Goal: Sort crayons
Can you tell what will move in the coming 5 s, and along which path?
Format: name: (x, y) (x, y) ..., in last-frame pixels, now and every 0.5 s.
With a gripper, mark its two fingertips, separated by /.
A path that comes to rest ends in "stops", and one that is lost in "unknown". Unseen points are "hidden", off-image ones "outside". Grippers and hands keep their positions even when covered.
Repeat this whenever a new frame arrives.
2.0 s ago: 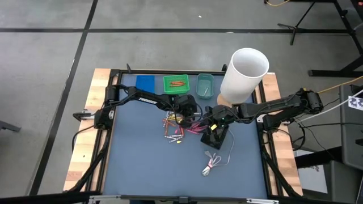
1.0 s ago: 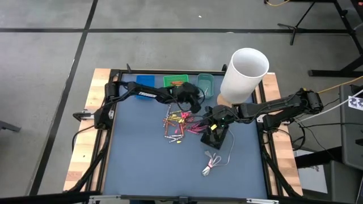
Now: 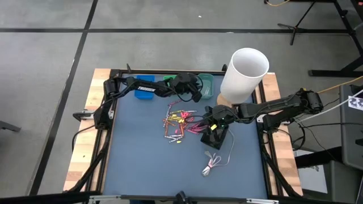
robot's left gripper: (200, 85)/(202, 87) (190, 98)/(191, 101) (169, 112)/(169, 114) (166, 118)/(166, 121) (166, 118)/(167, 121) (166, 118)/(167, 121) (166, 118)/(167, 121) (166, 118)/(167, 121) (166, 117)/(167, 120) (166, 115)/(167, 117) (167, 113)/(168, 116)
robot's right gripper: (198, 133)/(197, 128) (196, 133)/(196, 128) (188, 132)/(188, 127) (187, 131)/(187, 126) (187, 133)/(187, 128) (188, 133)/(188, 128) (188, 134)/(188, 131) (188, 133)/(188, 132) (189, 132)/(189, 131) (201, 140)/(201, 139) (210, 137)/(210, 136)

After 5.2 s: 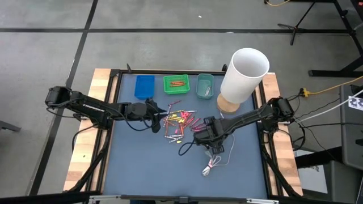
robot's left gripper: (167, 111)/(168, 114) (169, 105)/(171, 109) (177, 100)/(179, 103) (177, 100)/(179, 103) (175, 100)/(177, 103) (174, 101)/(176, 104) (172, 102)/(174, 105) (172, 104)/(174, 106) (173, 105)/(174, 106) (178, 108)/(178, 108) (191, 118)/(191, 118)

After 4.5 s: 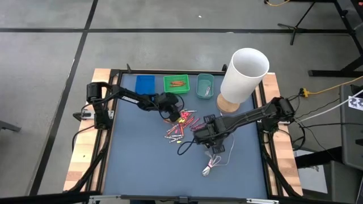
white crayon: hidden hidden (161, 102) (159, 99) (157, 96) (157, 96) (157, 96) (157, 96) (157, 96) (156, 96) hidden
robot's left gripper: (178, 108)/(178, 108) (191, 118)/(191, 118) (197, 129)/(198, 129) (210, 139)/(210, 140) (211, 133)/(211, 137) (202, 125)/(203, 129) (173, 106)/(173, 110) (161, 96)/(162, 99) (160, 90)/(161, 94) (159, 92)/(160, 96) (159, 95)/(160, 99)
robot's right gripper: (211, 138)/(210, 132) (211, 136)/(210, 130) (211, 131)/(209, 125) (211, 131)/(209, 125) (211, 132)/(209, 125) (211, 132)/(209, 125) (210, 132)/(209, 125) (211, 131)/(210, 125) (209, 132)/(207, 125) stops

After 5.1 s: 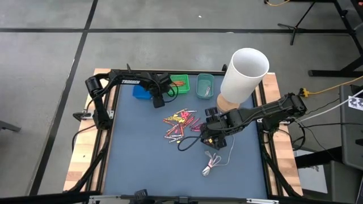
white crayon: hidden hidden hidden hidden (154, 95) (154, 95) hidden (159, 116) hidden hidden hidden
robot's left gripper: (158, 94)/(159, 97) (156, 90)/(158, 94) (158, 93)/(159, 96) (156, 90)/(158, 93) (161, 86)/(161, 90) (157, 88)/(158, 91) (154, 92)/(155, 96) (156, 98)/(156, 102) (161, 118)/(161, 122) (160, 118)/(160, 122) (157, 119)/(157, 123)

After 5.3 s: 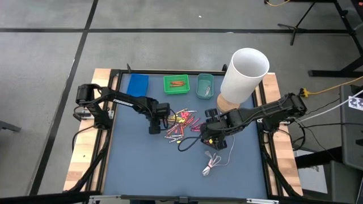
robot's left gripper: (157, 120)/(157, 123) (158, 121)/(158, 121) (168, 114)/(168, 114) (194, 102)/(194, 102) (202, 89)/(202, 89) (201, 84)/(201, 84) (201, 85)/(202, 86) (201, 89)/(202, 91) (184, 103)/(185, 105) (163, 119)/(163, 122) (162, 131)/(161, 134)
robot's right gripper: (208, 134)/(207, 128) (208, 134)/(207, 128) (206, 135)/(204, 128) (205, 135)/(204, 128) (205, 135)/(203, 128) (204, 135)/(203, 128) (204, 135)/(202, 128) (204, 136)/(202, 130) (203, 138)/(201, 132) (192, 140)/(191, 133) (189, 141)/(187, 135)

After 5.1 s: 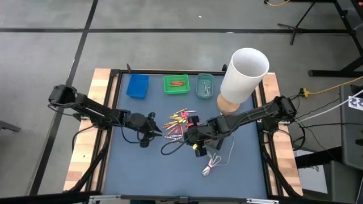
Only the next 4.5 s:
white crayon: (171, 137) (171, 137) (171, 137) (171, 137) hidden hidden hidden hidden (205, 82) (206, 87)
robot's left gripper: (163, 133)/(163, 135) (168, 136)/(168, 138) (171, 136)/(171, 138) (168, 137)/(168, 139) (167, 138)/(167, 138) (170, 135)/(170, 135) (183, 117)/(183, 117) (195, 95)/(195, 95) (204, 85)/(204, 85) (202, 81)/(204, 83)
robot's right gripper: (187, 142)/(186, 135) (185, 143)/(183, 136) (184, 143)/(183, 137) (185, 143)/(183, 137) (189, 142)/(188, 136) (198, 135)/(197, 128) (201, 131)/(199, 125) stops

